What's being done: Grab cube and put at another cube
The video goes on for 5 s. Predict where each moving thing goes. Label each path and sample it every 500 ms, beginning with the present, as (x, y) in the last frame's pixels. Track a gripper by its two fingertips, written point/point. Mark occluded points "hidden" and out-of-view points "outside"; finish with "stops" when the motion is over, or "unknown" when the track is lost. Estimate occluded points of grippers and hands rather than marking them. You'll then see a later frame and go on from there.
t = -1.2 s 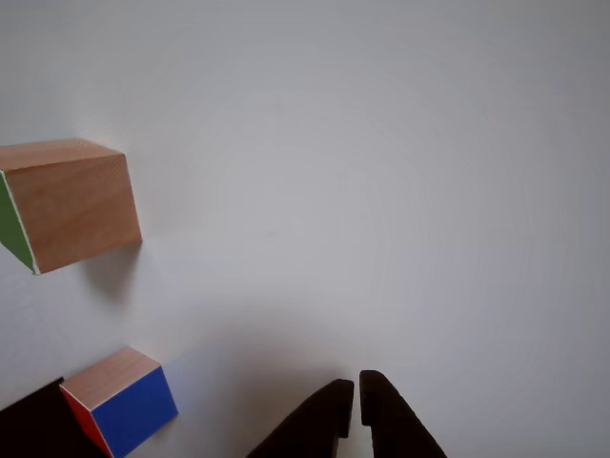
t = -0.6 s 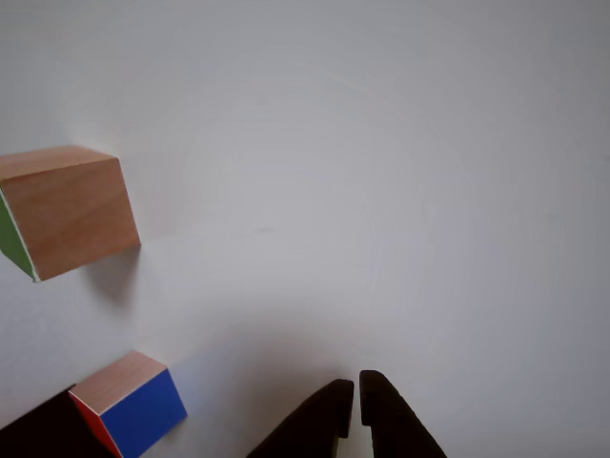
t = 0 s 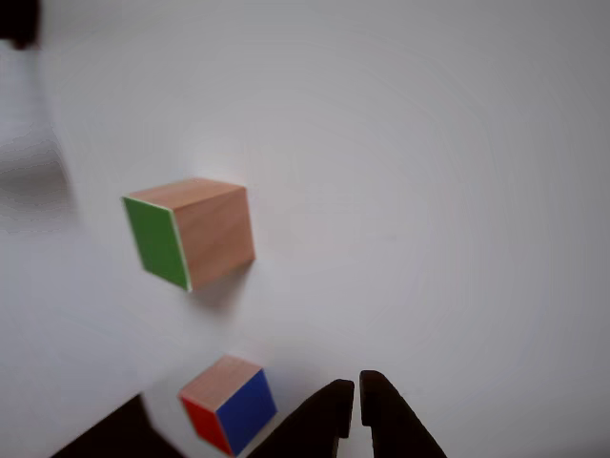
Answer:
wooden cube with green face: (191, 232) (257, 228) (266, 266) (241, 351) (251, 377) (262, 402) (266, 412) (266, 412) (266, 412) (255, 408) (244, 403)
gripper: (346, 382)/(368, 372) (63, 391)/(369, 366) (70, 388)/(369, 366) (71, 387)/(369, 366) (112, 380)/(370, 367) (153, 373)/(370, 367) (169, 370)/(371, 367) (169, 370)/(371, 367) (169, 370)/(371, 367) (150, 371)/(370, 367) (132, 373)/(369, 366)

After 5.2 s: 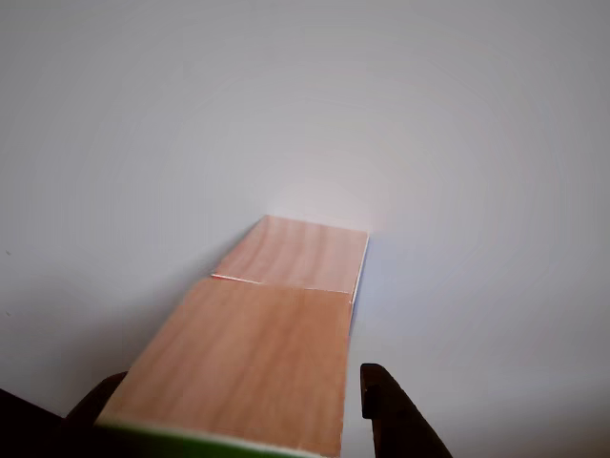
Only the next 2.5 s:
wooden cube with green face: (240, 402) (238, 345) (248, 368) hidden (96, 422) (66, 428)
gripper: (125, 373)/(369, 365) (93, 382)/(369, 366) (196, 370)/(368, 367) (344, 381)/(368, 372) stops

